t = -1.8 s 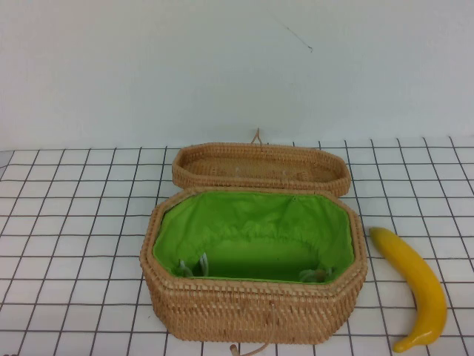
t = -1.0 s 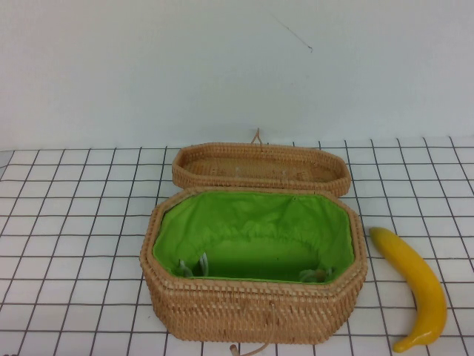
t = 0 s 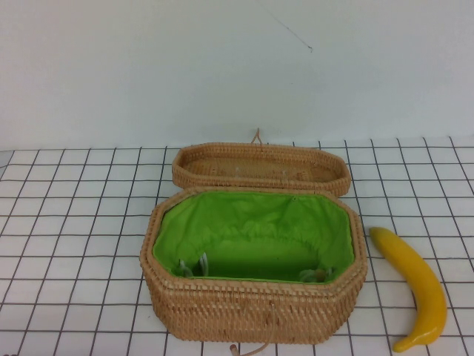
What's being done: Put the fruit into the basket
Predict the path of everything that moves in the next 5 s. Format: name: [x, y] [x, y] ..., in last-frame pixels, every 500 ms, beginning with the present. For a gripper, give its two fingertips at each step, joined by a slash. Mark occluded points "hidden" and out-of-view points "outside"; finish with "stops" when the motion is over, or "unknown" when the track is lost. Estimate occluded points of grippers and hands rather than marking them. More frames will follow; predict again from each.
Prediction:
yellow banana: [419, 285] [419, 285] [419, 285] [419, 285] [419, 285] [419, 285] [419, 285] [419, 285] [419, 285] [438, 265] [447, 188]
robot's right gripper: outside outside outside outside outside outside [427, 207]/[434, 206] [409, 260]/[448, 247] [396, 269]/[430, 253] [422, 268]/[437, 261] [452, 186]/[469, 177]

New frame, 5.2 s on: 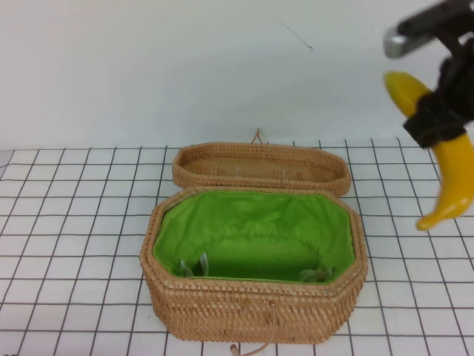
yellow banana: [444, 146] [298, 151] [270, 219] [253, 240] [240, 256] [238, 260] stops
robot's right gripper: [414, 140]/[430, 130] [280, 148]/[280, 128] [248, 219]/[246, 202] [238, 250]/[240, 215] [249, 192]/[249, 191] [378, 72]/[378, 72] [434, 76]/[435, 75] outside outside outside outside

